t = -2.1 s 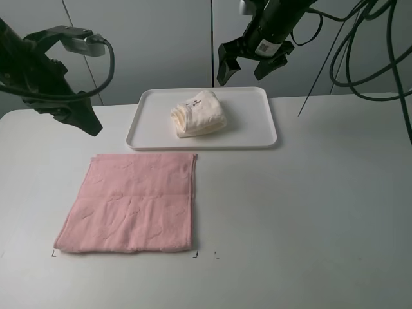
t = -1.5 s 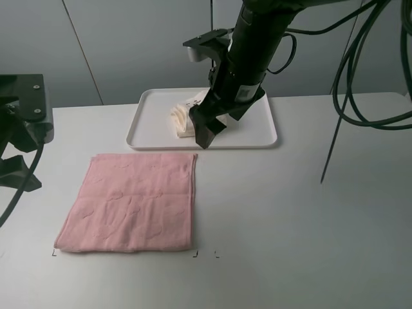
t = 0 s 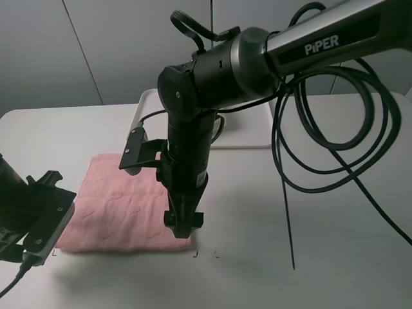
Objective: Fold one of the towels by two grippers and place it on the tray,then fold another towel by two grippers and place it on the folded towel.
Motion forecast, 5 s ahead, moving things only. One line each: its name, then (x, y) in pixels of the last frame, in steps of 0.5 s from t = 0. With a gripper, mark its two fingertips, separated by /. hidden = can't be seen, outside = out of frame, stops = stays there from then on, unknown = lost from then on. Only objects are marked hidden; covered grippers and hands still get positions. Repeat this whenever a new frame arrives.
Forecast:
pink towel: (133, 203) (133, 203) (133, 203) (133, 203) (133, 203) (134, 204) (135, 205) (136, 206) (137, 205) (142, 198) (150, 190)
left gripper: (23, 259)/(59, 218) (33, 267)/(67, 224) (37, 268)/(70, 226) (40, 268)/(72, 227) (40, 268)/(72, 227) (40, 268)/(72, 227) (41, 265)/(71, 229) (50, 254)/(68, 235) (62, 240)/(66, 236) (70, 227)/(73, 224) (82, 207)/(84, 203)
right gripper: (182, 237)/(188, 212) (178, 246)/(183, 221) (176, 260)/(181, 232) (178, 272)/(182, 241) (183, 280)/(186, 246) (183, 276)/(185, 250) (181, 269)/(182, 257) (177, 268)/(179, 260) (172, 261)/(176, 254) (169, 236)/(178, 232) (170, 203)/(190, 202)

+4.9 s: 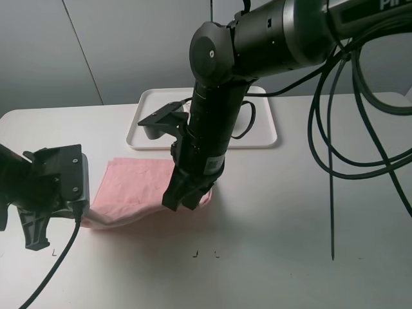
pink towel: (149, 192) (152, 183) (151, 178) (156, 176) stops
left gripper: (80, 216)/(82, 212) (89, 177)/(92, 173) (91, 181)/(90, 158) (86, 171)/(96, 157) (78, 164)/(100, 160) (66, 170)/(100, 171) (69, 179)/(103, 179) (69, 183)/(103, 185) stops
right gripper: (169, 208)/(187, 206) (173, 189)/(200, 187) (170, 176)/(198, 169) (178, 172)/(217, 158) (190, 174)/(234, 161) (194, 180)/(239, 169) (193, 179)/(238, 169) (190, 178)/(235, 170) (179, 179)/(223, 173) (180, 184)/(223, 179) (180, 182)/(222, 177)

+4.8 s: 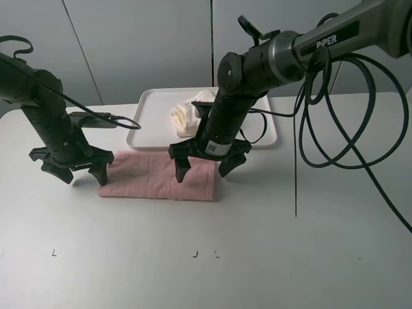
pink towel: (158, 176) (158, 176) (158, 176) (158, 176) (157, 175) (155, 175) (145, 175) (132, 174) stops
left gripper: (69, 183)/(103, 185) (69, 183)/(103, 185) (69, 183)/(103, 185) (69, 183)/(103, 185) (69, 183)/(103, 186) (69, 183)/(103, 186) (69, 184)/(103, 186) (69, 184)/(103, 186) (69, 184)/(103, 186) (70, 154)/(104, 156) (70, 133)/(104, 135)
right gripper: (180, 182)/(222, 177) (180, 183)/(222, 176) (180, 183)/(222, 176) (184, 186)/(220, 179) (191, 185)/(212, 181) (196, 180)/(201, 177) (169, 171)/(174, 168) (136, 156)/(142, 154) (129, 167)/(134, 165) (129, 170)/(135, 169) (111, 166)/(127, 172)

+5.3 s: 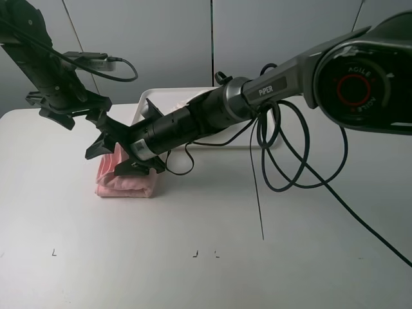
pink towel: (127, 172) (128, 169) (126, 168) (124, 168) (132, 143) (162, 100) (183, 96) (190, 103) (193, 106) stops
right gripper: (86, 158)/(115, 173) (127, 146)/(152, 160) (136, 152)/(153, 162) (138, 163)/(145, 168) (143, 140)/(146, 143) (168, 93)/(171, 97) (192, 87)/(207, 91) (204, 90)/(236, 95) outside outside outside

